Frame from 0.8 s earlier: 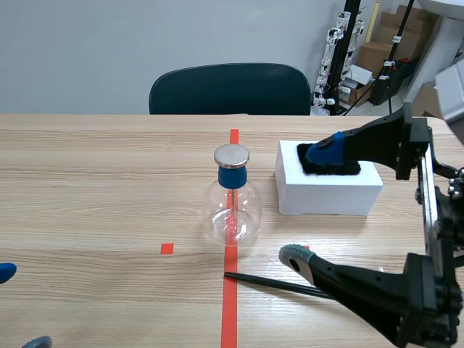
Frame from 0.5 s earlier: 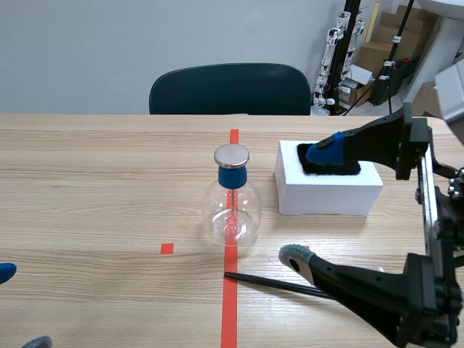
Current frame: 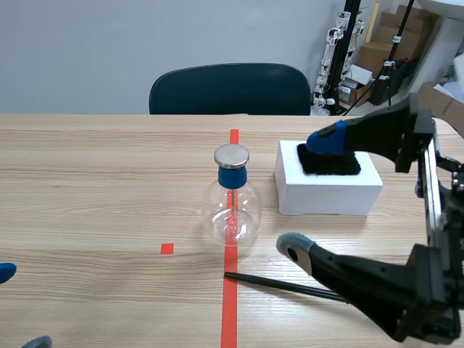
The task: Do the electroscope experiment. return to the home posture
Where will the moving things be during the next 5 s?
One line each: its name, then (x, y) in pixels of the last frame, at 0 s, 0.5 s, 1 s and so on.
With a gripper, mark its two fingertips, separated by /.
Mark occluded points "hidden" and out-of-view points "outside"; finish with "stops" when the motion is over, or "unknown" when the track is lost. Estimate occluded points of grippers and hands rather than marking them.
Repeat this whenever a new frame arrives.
left gripper: (14, 269)/(49, 339) (38, 240)/(87, 326) (61, 210)/(125, 314) (97, 227)/(158, 332) (116, 240)/(179, 346) (103, 219)/(179, 319) (93, 194)/(171, 281) (87, 190)/(166, 274) (85, 192)/(166, 268) stops
right gripper: (308, 143)/(280, 242) (326, 173)/(291, 279) (344, 203)/(303, 317) (371, 208)/(326, 318) (389, 207)/(342, 310) (390, 207)/(342, 306) (389, 209)/(342, 308) (387, 219)/(340, 320) (385, 225)/(340, 327) (385, 225)/(340, 328) (396, 222)/(338, 313)

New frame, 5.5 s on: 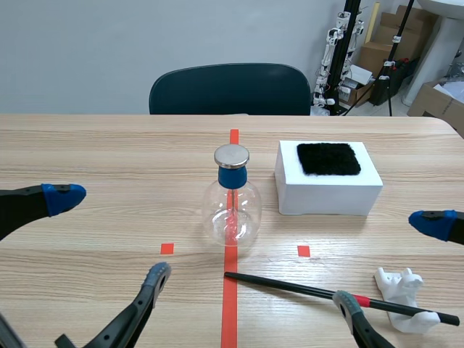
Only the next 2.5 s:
right gripper: (410, 218)/(336, 295) (409, 220)/(335, 298) (407, 222)/(334, 301) (406, 223)/(333, 304) stops

